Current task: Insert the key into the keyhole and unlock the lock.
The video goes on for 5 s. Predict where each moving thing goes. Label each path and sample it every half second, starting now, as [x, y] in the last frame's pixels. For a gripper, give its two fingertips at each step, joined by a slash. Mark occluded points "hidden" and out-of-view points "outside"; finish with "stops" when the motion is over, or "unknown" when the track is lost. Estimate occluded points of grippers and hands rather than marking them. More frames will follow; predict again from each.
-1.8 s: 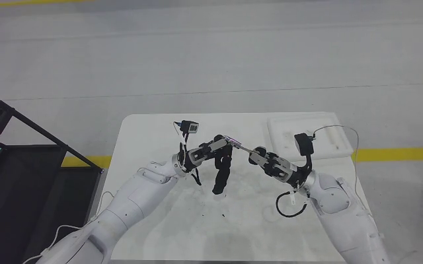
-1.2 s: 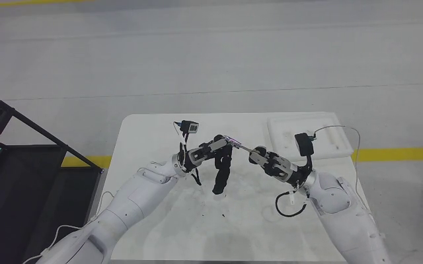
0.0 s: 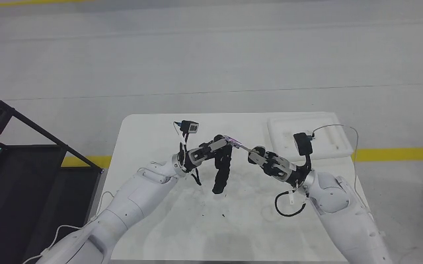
robot's right gripper: [247, 154]/[247, 154] [247, 155]/[247, 154] [245, 154]/[245, 154] [242, 153]/[243, 153] [243, 152]/[243, 152] [241, 151]/[241, 151] [240, 151]/[240, 151] [240, 152]/[240, 149] [240, 151]/[240, 149] [247, 164]/[246, 142] [263, 165]/[258, 153]

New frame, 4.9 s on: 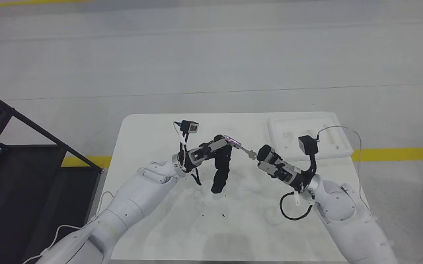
metal key: [248, 152] [247, 151] [246, 147] [244, 148] [244, 148] [244, 146] [243, 145] stops
robot's right gripper: [258, 167]/[256, 150] [263, 167]/[256, 160] [263, 167]/[256, 160] [263, 167]/[256, 160] [249, 156]/[254, 156] [242, 151]/[249, 154] [240, 147]/[247, 150] [238, 143]/[247, 147] [238, 139]/[247, 143] stops

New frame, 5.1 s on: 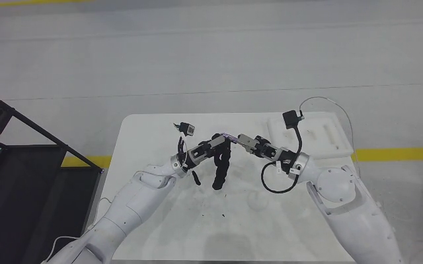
metal key: [242, 143] [241, 143] [242, 143] [242, 145] [243, 147] [241, 146] [235, 139] [229, 133] stops
black chain lock: [222, 158] [222, 158] [222, 159] [223, 159] [224, 160] [222, 159] [217, 154] [211, 150] stops
robot's left gripper: [226, 137]/[226, 137] [226, 137]/[226, 137] [226, 137]/[226, 137] [226, 137]/[226, 137] [226, 137]/[226, 137] [222, 141]/[222, 141] [211, 129]/[211, 129] stops
robot's right gripper: [238, 138]/[247, 142] [237, 135]/[246, 140] [233, 133]/[243, 139] [252, 133]/[257, 141] [266, 144]/[267, 141] [266, 144]/[267, 141] [266, 144]/[267, 141] [249, 153]/[270, 115] [246, 155]/[268, 115] [247, 157]/[266, 113] [243, 160]/[250, 117]

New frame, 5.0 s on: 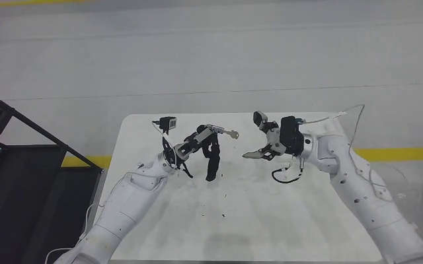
robot's right gripper: [243, 160]/[250, 117] [236, 159]/[238, 123] [241, 156]/[236, 128] [239, 155]/[234, 129] [239, 155]/[233, 130] [237, 150]/[231, 129] [228, 144]/[226, 133] [229, 141]/[228, 133] [228, 140]/[228, 139] [228, 139]/[227, 139] [233, 142]/[232, 142]

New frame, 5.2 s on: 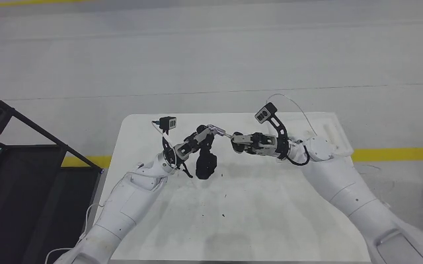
metal key: [230, 137] [229, 135] [229, 135] [230, 132] [231, 126] [233, 121] [226, 117] [221, 114] stops
black chain lock: [208, 152] [208, 152] [209, 151] [209, 148] [210, 142] [211, 136] [215, 134] [217, 133] stops
robot's left gripper: [211, 129]/[211, 129] [211, 129]/[211, 129] [211, 129]/[211, 129] [211, 129]/[211, 129] [211, 129]/[211, 129] [212, 115]/[212, 115] [210, 110]/[211, 110] stops
robot's right gripper: [231, 140]/[231, 140] [227, 138]/[227, 138] [229, 133]/[228, 134] [237, 125]/[223, 154] [261, 146]/[246, 143] [260, 152]/[248, 145] [260, 151]/[248, 144] [231, 153]/[241, 131] [220, 142]/[232, 121] [220, 126]/[221, 124] [230, 130]/[230, 130]

